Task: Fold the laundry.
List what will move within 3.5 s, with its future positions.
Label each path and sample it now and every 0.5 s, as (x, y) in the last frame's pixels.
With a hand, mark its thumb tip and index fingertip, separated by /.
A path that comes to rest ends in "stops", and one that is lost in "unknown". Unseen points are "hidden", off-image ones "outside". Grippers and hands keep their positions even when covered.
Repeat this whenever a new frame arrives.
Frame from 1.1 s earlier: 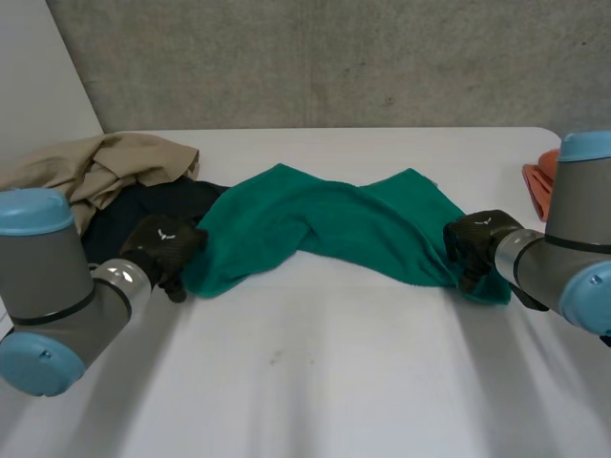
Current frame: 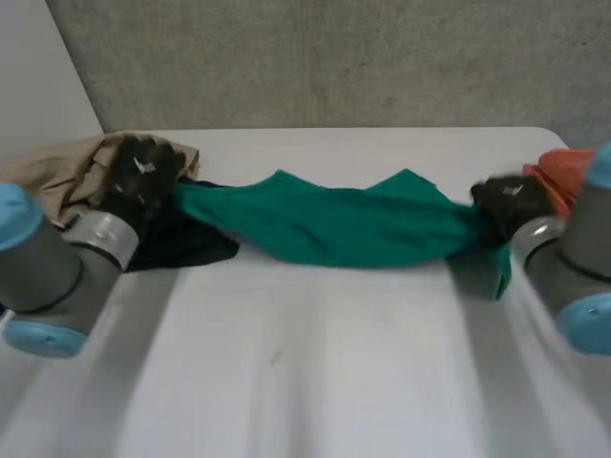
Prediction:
green towel: (344, 225) (351, 242) (359, 259) (348, 259) (333, 254) (304, 226) (344, 239) (338, 76)
left robot hand: (172, 202)/(180, 183) (169, 214)/(180, 191) (166, 225)/(179, 198) (164, 214)/(177, 188) (163, 199)/(175, 173) (135, 180)/(144, 155) (126, 175)/(139, 155) outside
right robot hand: (490, 239)/(479, 212) (488, 215)/(477, 164) (485, 192)/(474, 116) (484, 227)/(472, 163) (483, 278)/(470, 234) (544, 222)/(527, 198) (585, 178)/(566, 159) outside

